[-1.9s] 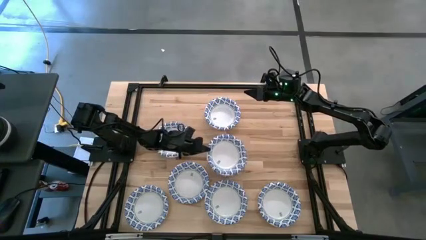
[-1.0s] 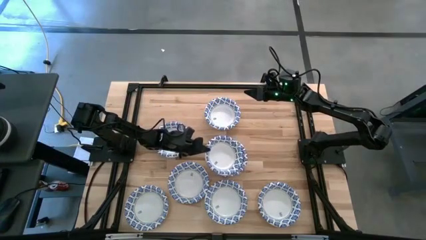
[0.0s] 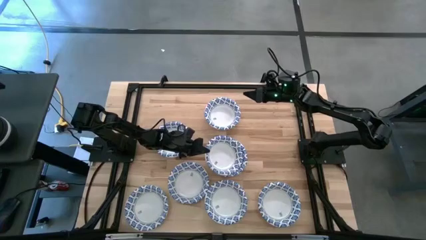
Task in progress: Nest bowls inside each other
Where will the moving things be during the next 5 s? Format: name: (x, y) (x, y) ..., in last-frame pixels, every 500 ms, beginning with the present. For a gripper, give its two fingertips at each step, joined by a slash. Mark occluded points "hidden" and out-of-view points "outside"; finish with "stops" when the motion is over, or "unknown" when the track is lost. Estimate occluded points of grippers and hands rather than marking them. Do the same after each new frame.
blue-patterned paper bowl: (224, 155) (225, 154) (226, 153) (230, 156) (237, 165) stops
blue-patterned paper bowl: (228, 157) (228, 157) (229, 157) (233, 160) (240, 169) stops
robot's left gripper: (208, 152)/(210, 151) (208, 151)/(209, 151) (210, 148)/(210, 148) (213, 152)/(213, 152) (222, 158)/(223, 158) (222, 152)/(224, 152) (217, 139)/(220, 140) (213, 141)/(216, 142) stops
robot's right gripper: (243, 94)/(247, 94) (244, 94)/(247, 94) (244, 94)/(247, 93) (244, 94)/(247, 93) (244, 94)/(247, 94) (244, 95)/(247, 95) (244, 116)/(247, 114) (250, 135)/(253, 133) (255, 143)/(258, 141) (251, 150)/(256, 147) (249, 151)/(253, 148)

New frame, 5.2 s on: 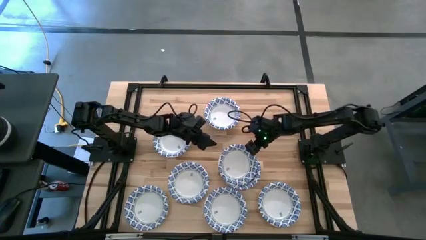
robot's left gripper: (214, 142)/(217, 144) (214, 142)/(217, 144) (214, 142)/(217, 144) (214, 142)/(217, 144) (214, 142)/(217, 144) (214, 142)/(217, 144) (214, 143)/(217, 145) (212, 134)/(215, 136) (208, 119)/(211, 121) (200, 110)/(204, 111) (202, 114)/(206, 114)
robot's right gripper: (248, 151)/(252, 148) (246, 152)/(250, 149) (247, 153)/(250, 151) (248, 154)/(250, 153) (250, 156)/(252, 155) (250, 156)/(252, 155) (248, 151)/(253, 148) (247, 149)/(252, 145) (230, 142)/(232, 138) (228, 139)/(228, 134) (230, 127)/(228, 122)

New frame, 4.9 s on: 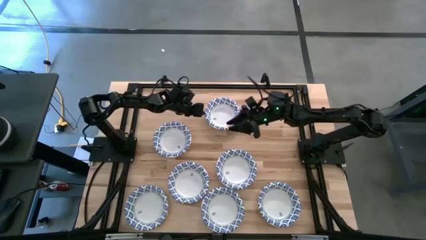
blue-patterned paper bowl: (222, 113) (222, 113) (223, 113) (223, 113) (223, 113) (223, 111) (225, 110) (227, 109) (228, 110) (231, 113) (236, 116)
robot's left gripper: (201, 113)/(205, 113) (202, 115)/(206, 115) (201, 111)/(205, 111) (202, 111)/(206, 109) (203, 117)/(207, 116) (206, 116)/(210, 115) (209, 111)/(213, 110) (211, 110)/(212, 110) (214, 110)/(214, 110) (218, 110)/(218, 110) (221, 112)/(221, 111)
robot's right gripper: (229, 129)/(227, 124) (235, 125)/(232, 119) (236, 124)/(233, 118) (236, 120)/(233, 114) (237, 118)/(234, 112) (237, 120)/(234, 114) (237, 120)/(234, 114) (237, 120)/(234, 114) (236, 121)/(234, 115) (238, 116)/(235, 111) (247, 104)/(244, 98)

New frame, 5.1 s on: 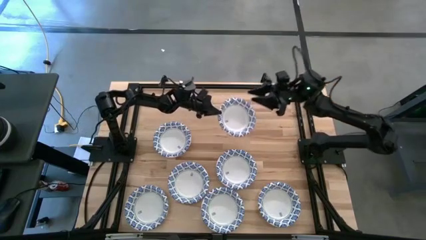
blue-patterned paper bowl: (237, 117) (237, 135) (235, 151) (234, 159) (235, 163) (236, 165) stops
robot's left gripper: (221, 114)/(222, 114) (221, 128)/(221, 128) (221, 141)/(221, 141) (221, 149)/(221, 149) (222, 154)/(222, 154) (222, 157)/(223, 157) (220, 158)/(223, 159) (217, 153)/(221, 155) (215, 150)/(219, 152) (216, 153)/(219, 155) (217, 153)/(220, 155)
robot's right gripper: (252, 99)/(249, 93) (263, 92)/(260, 86) (262, 93)/(260, 87) (262, 94)/(259, 88) (261, 96)/(258, 90) (260, 98)/(257, 92) (259, 101)/(256, 95) stops

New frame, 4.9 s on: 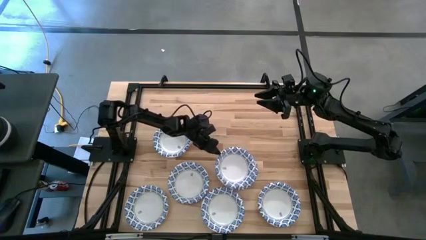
robot's left gripper: (217, 153)/(220, 155) (218, 152)/(221, 154) (217, 152)/(220, 154) (215, 149)/(217, 150) (220, 129)/(222, 131) (193, 116)/(195, 121) (182, 117)/(183, 123) (176, 104)/(178, 108) (165, 106)/(168, 109) (166, 113)/(168, 114) (164, 116)/(167, 118)
robot's right gripper: (257, 102)/(255, 96) (257, 102)/(255, 96) (256, 126)/(257, 123) (256, 135)/(259, 132) (255, 134)/(258, 131) (252, 129)/(253, 123) (251, 128)/(252, 122) (251, 129)/(252, 124) (250, 117)/(250, 111) (252, 109)/(251, 103) (252, 110)/(251, 105)

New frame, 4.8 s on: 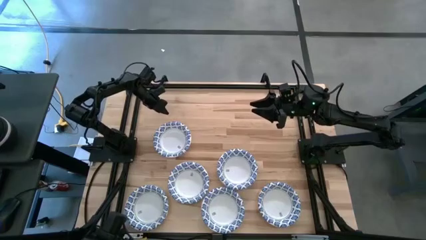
robot's left gripper: (165, 113)/(168, 115) (163, 118)/(166, 120) (162, 125)/(165, 127) (164, 125)/(166, 127) (165, 126)/(166, 126) (164, 126)/(166, 127) (166, 128)/(168, 130) (165, 128)/(167, 129) (165, 127)/(166, 128) (167, 124)/(168, 125) (166, 123)/(169, 124)

